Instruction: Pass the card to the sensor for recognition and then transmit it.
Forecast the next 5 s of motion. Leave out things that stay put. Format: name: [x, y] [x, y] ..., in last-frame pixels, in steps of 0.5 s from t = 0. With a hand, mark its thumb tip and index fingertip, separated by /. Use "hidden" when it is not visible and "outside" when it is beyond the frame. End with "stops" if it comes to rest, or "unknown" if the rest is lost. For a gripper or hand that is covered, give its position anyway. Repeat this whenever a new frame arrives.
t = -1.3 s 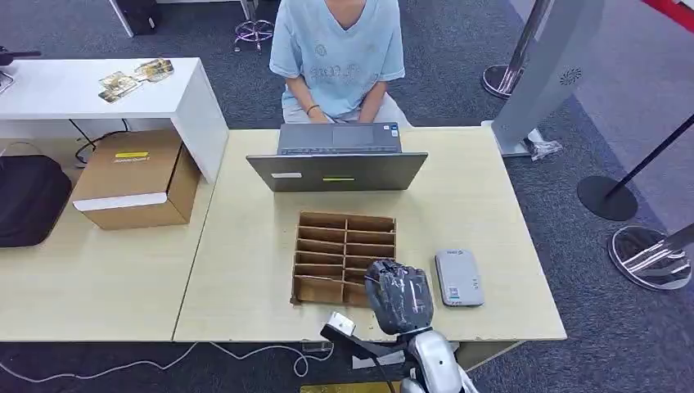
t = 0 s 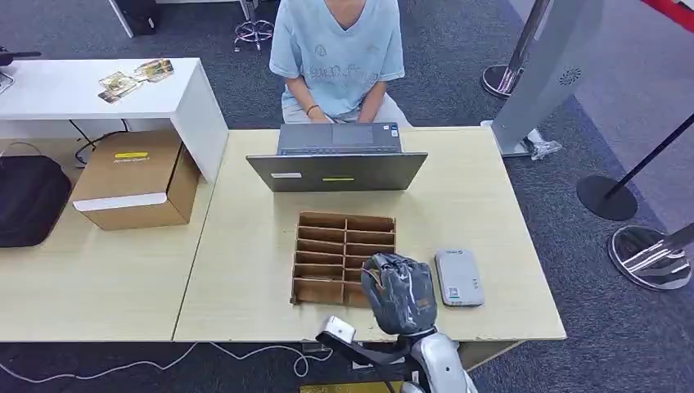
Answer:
gold card: [378, 278] [380, 271] [374, 228] [344, 161] [312, 102] hidden hidden hidden hidden hidden hidden
robot hand: [367, 274]/[371, 264] [367, 266]/[370, 258] [364, 234]/[369, 228] [333, 172]/[338, 163] [299, 112]/[298, 102] [292, 99]/[291, 88] [291, 97]/[293, 84] [291, 94]/[293, 82] [293, 91]/[292, 79] stops
human hand on the left: [332, 122]/[334, 130] [332, 122]/[334, 130] [332, 122]/[334, 130] [332, 122]/[334, 130] [332, 122]/[334, 130] [324, 107]/[326, 115] [314, 89]/[316, 97] [311, 76]/[311, 84] [318, 70]/[314, 79] stops

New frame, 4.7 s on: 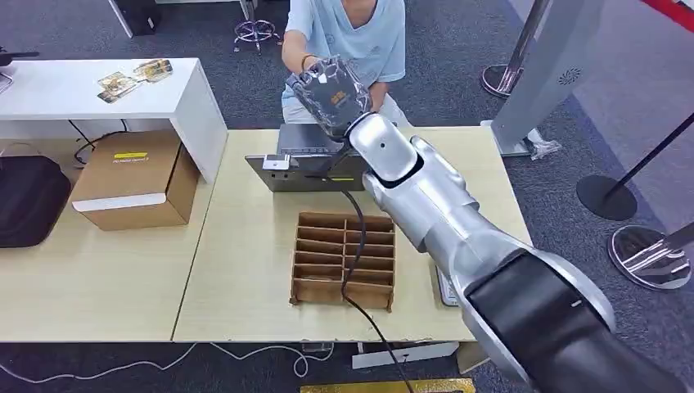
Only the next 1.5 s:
robot hand: [297, 92]/[291, 78] [297, 93]/[288, 77] [339, 96]/[373, 47] [381, 98]/[458, 17]
human hand on the left: [322, 68]/[316, 77] [321, 66]/[314, 75] [303, 48]/[293, 47] [285, 30]/[272, 20]

